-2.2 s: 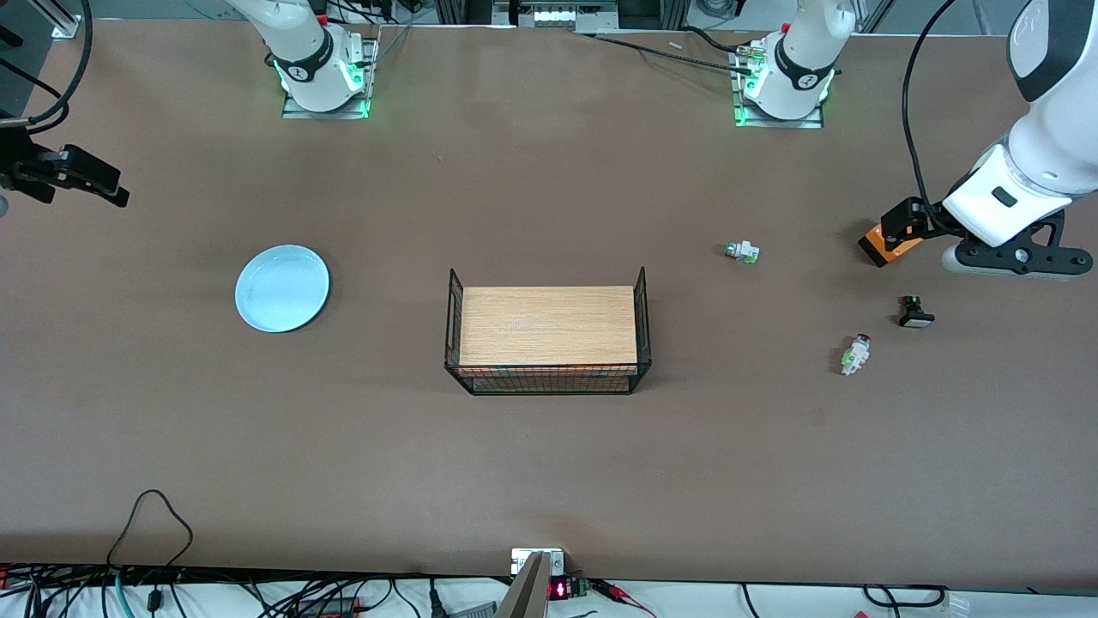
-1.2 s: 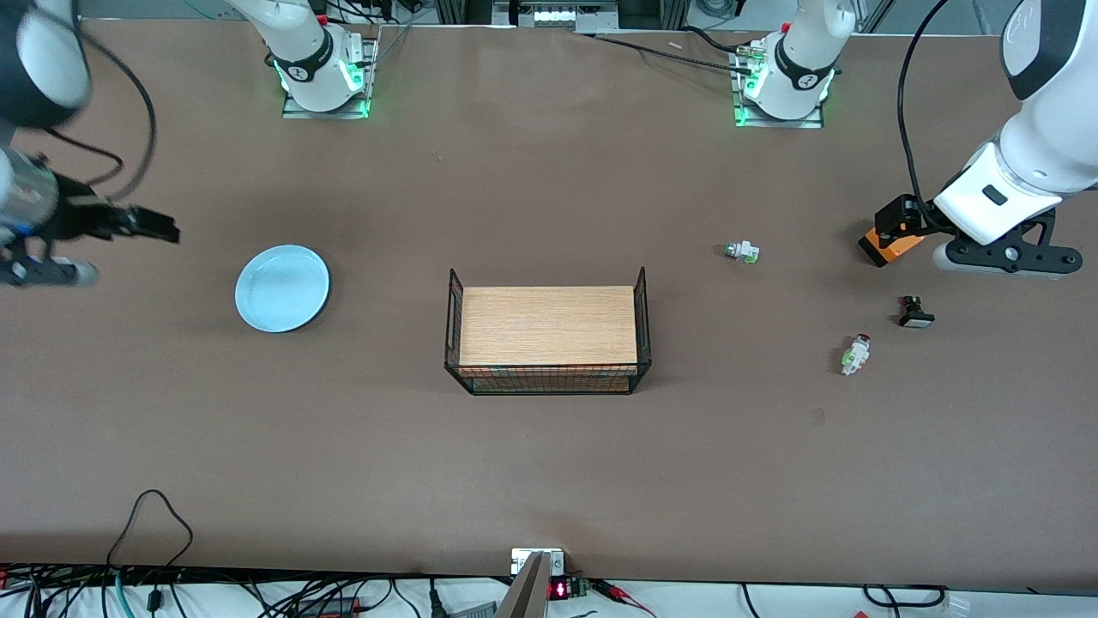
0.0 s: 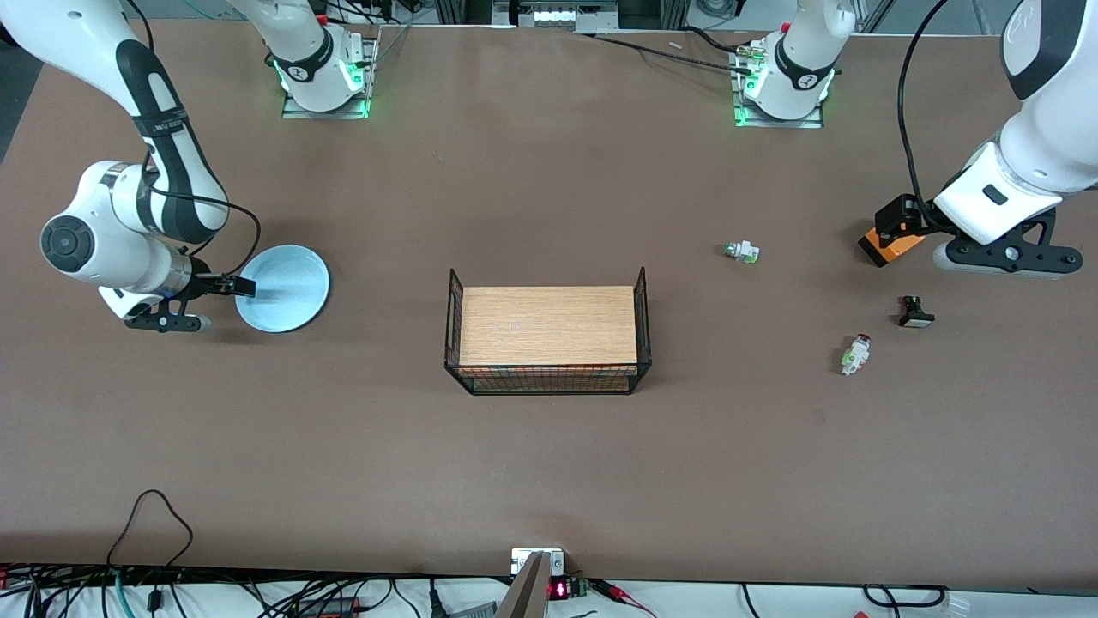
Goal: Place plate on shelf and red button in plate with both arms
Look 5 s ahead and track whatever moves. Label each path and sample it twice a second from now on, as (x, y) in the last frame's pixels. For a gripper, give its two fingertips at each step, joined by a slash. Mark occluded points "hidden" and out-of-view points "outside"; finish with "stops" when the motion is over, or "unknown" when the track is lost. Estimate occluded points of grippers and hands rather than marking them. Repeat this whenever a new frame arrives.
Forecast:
light blue plate: (281, 288) (281, 288) (285, 288) (283, 283) (259, 269) (275, 249) (337, 241) (445, 252) (508, 274) (535, 291) (540, 302)
robot's left gripper: (883, 242)/(952, 248) (883, 242)/(952, 248) (883, 242)/(952, 248) (876, 237)/(945, 244) (879, 232)/(948, 239) (890, 237)/(960, 243) (898, 232)/(968, 237) stops
robot's right gripper: (205, 290)/(249, 293) (210, 296)/(253, 297) (238, 292)/(255, 292) (245, 283)/(247, 283) (206, 263)/(208, 263) (188, 239)/(190, 239) (274, 218)/(275, 218) (390, 225)/(391, 226) (481, 243)/(482, 244) (491, 257)/(492, 258) (502, 269)/(504, 269)

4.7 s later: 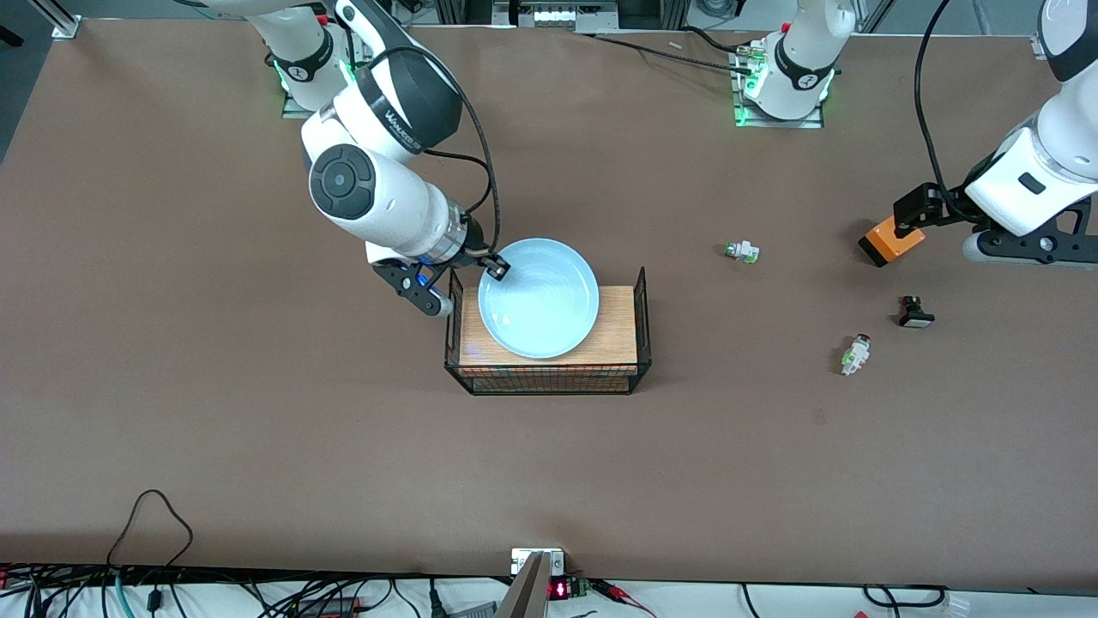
red button with white-green body: (854, 355) (854, 355) (854, 355) (854, 355) (854, 355) (854, 355) hidden hidden (828, 338) (701, 296) (621, 270)
robot's left gripper: (900, 232)/(970, 236) (900, 231)/(970, 236) (899, 232)/(969, 236) (892, 230)/(960, 234) (864, 296)/(918, 299) (839, 342)/(883, 364) (838, 347)/(866, 369) (846, 350)/(859, 361) (834, 330)/(847, 344) (726, 301)/(741, 313) (567, 276)/(586, 283)
robot's right gripper: (496, 262)/(497, 263) (504, 272)/(505, 273) (494, 278)/(499, 281) (480, 271)/(507, 291) (459, 237)/(501, 266) (340, 241)/(391, 264) (177, 272)/(241, 284) (66, 253)/(136, 261) (64, 228)/(130, 233) (70, 213)/(138, 215) (65, 207)/(134, 209)

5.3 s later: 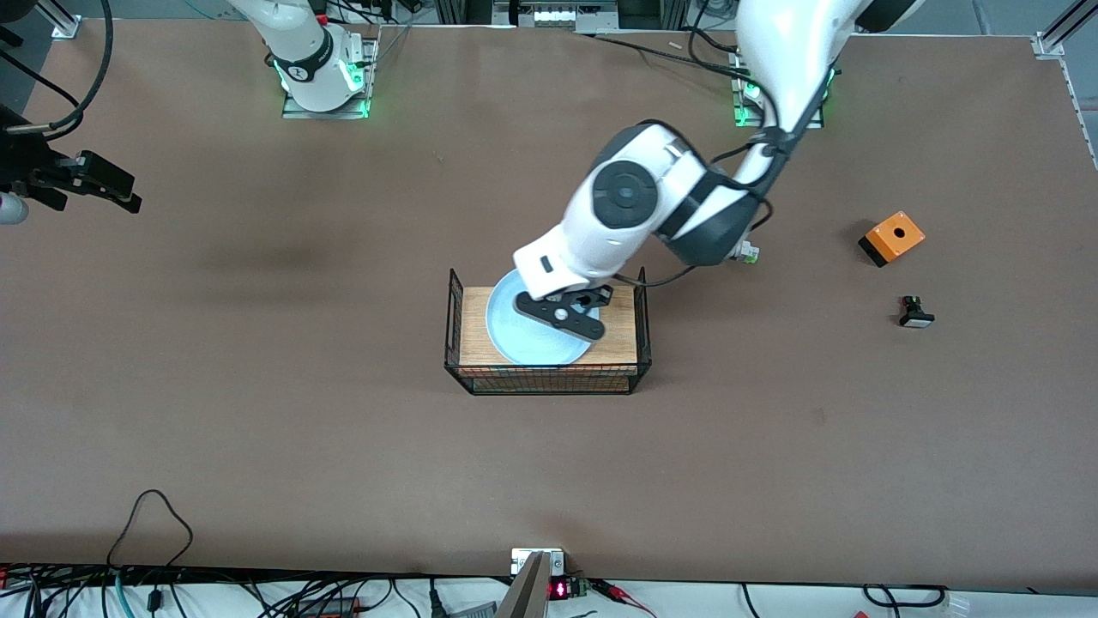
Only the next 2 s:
robot's left gripper: (545, 293)/(563, 300) (543, 298)/(571, 310) (562, 287)/(616, 305) (776, 289)/(842, 290) (883, 280)/(951, 280)

